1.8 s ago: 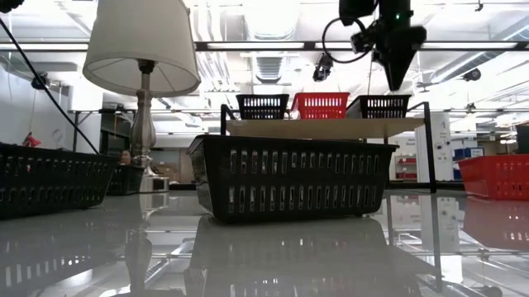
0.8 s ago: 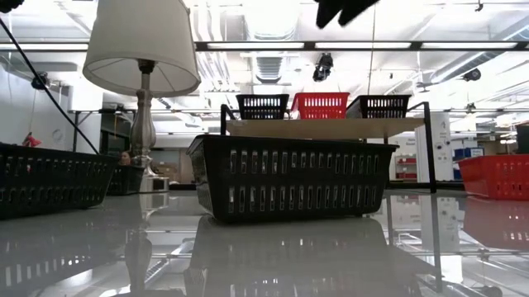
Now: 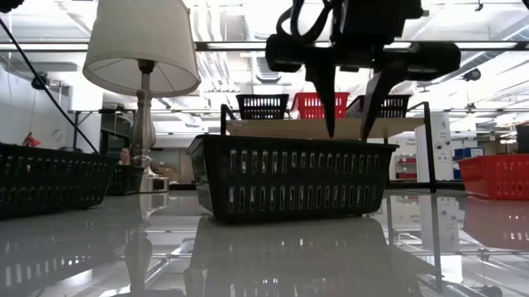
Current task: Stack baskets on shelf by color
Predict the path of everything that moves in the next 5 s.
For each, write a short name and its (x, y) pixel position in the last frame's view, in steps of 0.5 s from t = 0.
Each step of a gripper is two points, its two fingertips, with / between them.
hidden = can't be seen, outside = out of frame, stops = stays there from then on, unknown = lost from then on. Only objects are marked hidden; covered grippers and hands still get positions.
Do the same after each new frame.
black plastic basket: (289, 177) (289, 177) (289, 177) (284, 178) (257, 134) (257, 62) (328, 52) (372, 70) (378, 90) (379, 99) (380, 103)
robot's right gripper: (360, 139)/(334, 136) (346, 137)/(322, 133) (359, 152)/(336, 150) (359, 171)/(340, 168) (333, 146)/(332, 146) (285, 43)/(285, 43) (338, 41)/(338, 41) (378, 55)/(378, 55) (383, 83)/(383, 83) (387, 87)/(385, 87) (390, 79)/(388, 79)

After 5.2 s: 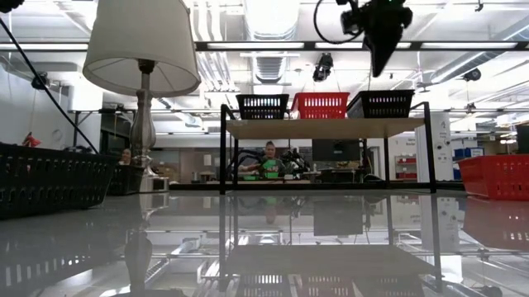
black plastic basket: (48, 180) (48, 180) (48, 180) (48, 180) (48, 180) (48, 180) (48, 180) (48, 180) (56, 163) (76, 122) (230, 17)
robot's left gripper: outside outside outside outside outside (62, 21)/(62, 21) outside outside outside (56, 75)/(55, 75) outside
robot's right gripper: (377, 76)/(376, 77) (341, 40)/(341, 40) (324, 37)/(324, 37) (354, 12)/(354, 12) (371, 6)/(371, 6) (371, 8)/(371, 8) (372, 13)/(372, 13) stops

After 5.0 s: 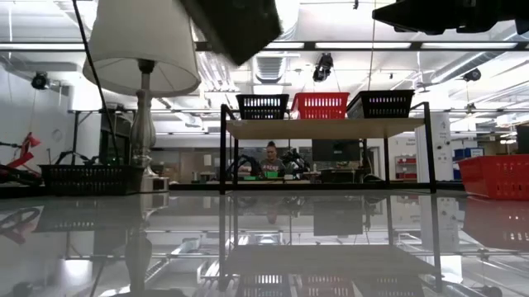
black plastic basket: (230, 17) (258, 22) (258, 58) (260, 72) (259, 82) (261, 92) (262, 103) stops
robot's left gripper: outside (254, 1)/(254, 1) (257, 44)/(257, 44) (259, 61)/(259, 61) (257, 71)/(258, 71) (258, 72)/(258, 72) (257, 72)/(258, 72) (259, 67)/(260, 67) (266, 24)/(265, 21) (259, 24)/(255, 20) outside
robot's right gripper: (372, 15)/(372, 15) (373, 18)/(373, 18) (373, 19)/(373, 19) (372, 24)/(372, 24) (372, 24)/(372, 24) (372, 24)/(372, 24) (372, 24)/(372, 24) (372, 25)/(372, 25) (372, 24)/(372, 24) (372, 25)/(372, 25) (389, 55)/(389, 55)

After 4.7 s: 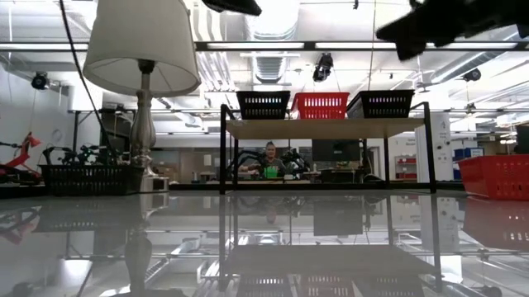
red plastic basket: (501, 177) (501, 177) (501, 177) (501, 177) (501, 169) (501, 159) (492, 138) (372, 60) (310, 22) (312, 60) (317, 84)
robot's left gripper: (260, 16)/(256, 12) outside outside outside stops
robot's right gripper: (376, 35)/(376, 35) (405, 80)/(405, 80) (492, 131)/(492, 131) (510, 143)/(512, 144) (519, 173)/(516, 167) (516, 172)/(516, 172) (487, 114)/(487, 114) (365, 11)/(365, 12) outside (306, 52)/(306, 52) (311, 76)/(311, 76)

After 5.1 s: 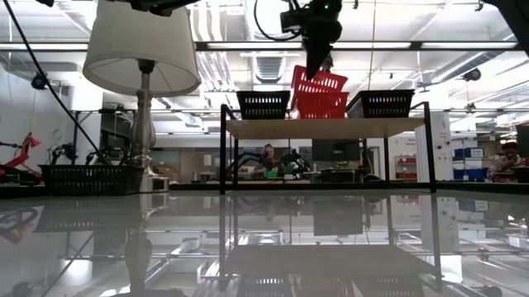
red plastic basket: (318, 87) (317, 94) (317, 102) stops
robot's right gripper: (310, 80)/(310, 80) (308, 87)/(308, 87) (310, 86)/(311, 87) (330, 51)/(331, 55) (336, 26)/(336, 27) (318, 46)/(318, 46) (329, 67)/(329, 67) (330, 91)/(330, 91) (335, 87)/(335, 87) (332, 63)/(332, 63) (352, 17)/(352, 17)

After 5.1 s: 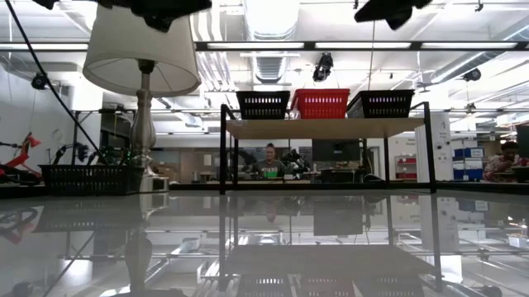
black plastic basket: (93, 180) (93, 180) (93, 180) (91, 180) (93, 175) (100, 167) (132, 138) (166, 65) (233, 17) (245, 40) (257, 63)
robot's left gripper: (213, 3)/outside (167, 119)/(172, 114) (134, 150)/(141, 149) (127, 168)/(135, 169) (125, 180)/(126, 180) (127, 171)/(127, 171) (123, 126)/(123, 126) (144, 55)/(144, 55) outside (251, 22)/(251, 22) (254, 58)/(254, 58)
robot's right gripper: (355, 19)/(355, 19) (370, 30)/(370, 30) (372, 35)/(372, 35) (374, 39)/(374, 39) (374, 39)/(374, 39) (375, 43)/(375, 43) (375, 43)/(375, 43) (379, 50)/(379, 50) (385, 56)/(385, 56) stops

